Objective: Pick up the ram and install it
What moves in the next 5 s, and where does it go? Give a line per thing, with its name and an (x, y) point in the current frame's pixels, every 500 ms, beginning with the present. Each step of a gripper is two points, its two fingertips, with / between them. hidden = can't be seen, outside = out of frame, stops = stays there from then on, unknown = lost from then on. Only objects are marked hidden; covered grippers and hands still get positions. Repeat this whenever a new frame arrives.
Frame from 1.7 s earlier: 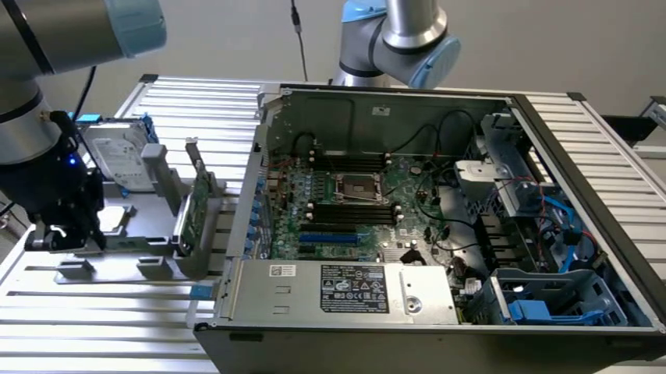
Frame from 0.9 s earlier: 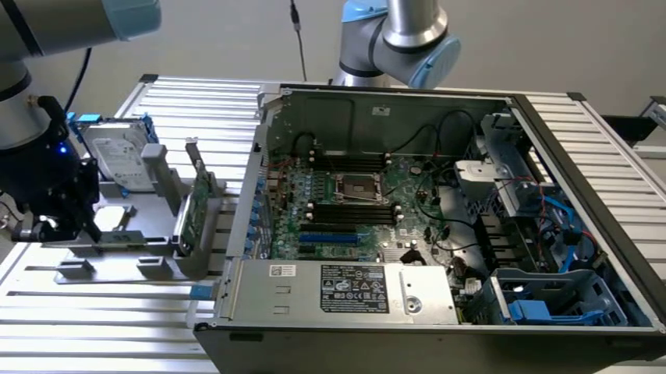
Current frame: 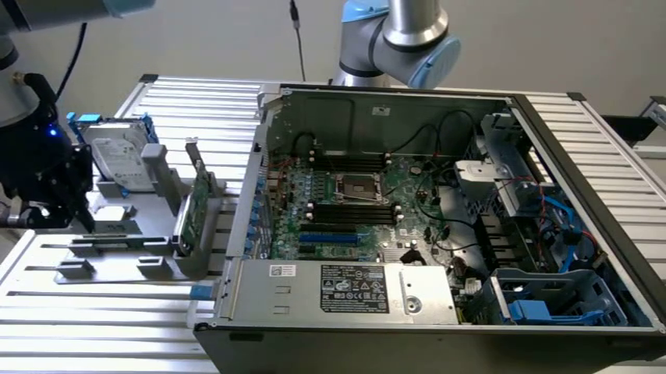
green RAM stick: (87, 228) (82, 218) (80, 208) (84, 196) (87, 185) (92, 175) (104, 168) (116, 160) (128, 152) (140, 145) (156, 142)
gripper: (86, 226)/(84, 230) (80, 218)/(78, 221) (78, 206)/(76, 210) (82, 196)/(80, 200) (88, 185)/(87, 188) (95, 173)/(94, 176) (105, 162)/(103, 165) (115, 152)/(113, 154) (129, 145)/(127, 148) (144, 143)/(142, 146) (161, 142)/(159, 144)

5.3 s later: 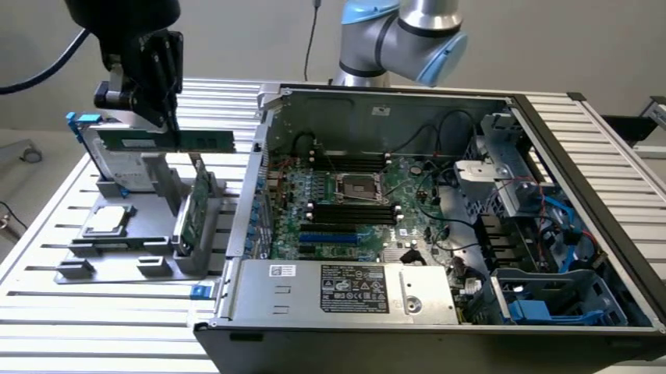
green RAM stick: (166, 140) (183, 138) (200, 136) (217, 134) (234, 132) (251, 130) (267, 129) (283, 128) (301, 128) (321, 133) (334, 138)
gripper: (171, 140)/(170, 143) (188, 138)/(187, 141) (203, 136)/(202, 138) (219, 133)/(218, 136) (235, 131)/(234, 134) (253, 130)/(253, 132) (271, 127)/(270, 129) (285, 124)/(284, 127) (303, 127)/(302, 129) (322, 133)/(322, 135) (336, 139)/(336, 141)

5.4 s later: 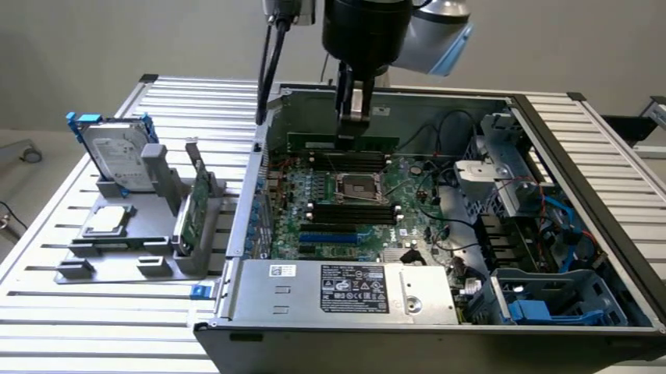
green RAM stick: (342, 142) (349, 149) (354, 154) (355, 156) (356, 158) (357, 159) (358, 161) (358, 164) (359, 168) (360, 172) (361, 176)
gripper: (343, 143)/(343, 146) (349, 149)/(349, 151) (355, 154)/(354, 157) (357, 158)/(356, 161) (356, 160)/(356, 162) (356, 160)/(356, 162) (357, 160)/(357, 163) (358, 162)/(358, 164) (360, 166)/(360, 168) (362, 170)/(362, 172) (362, 174)/(362, 176)

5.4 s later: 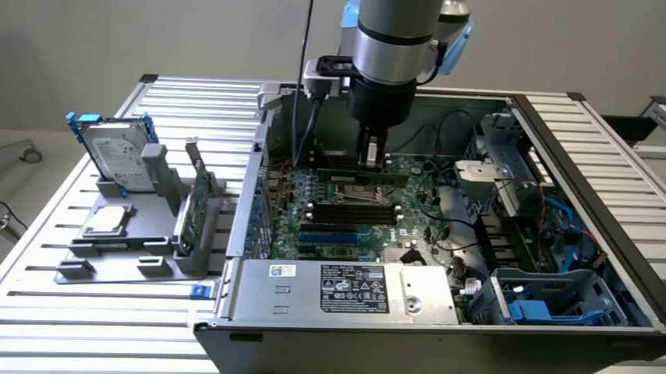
green RAM stick: (362, 179) (361, 183) (361, 188) (360, 192) (359, 196) (358, 200) (357, 203) (356, 206) stops
gripper: (362, 178)/(362, 180) (361, 182)/(361, 184) (361, 186)/(361, 188) (360, 190)/(360, 192) (359, 194)/(359, 197) (359, 199)/(359, 201) (357, 202)/(357, 204) stops

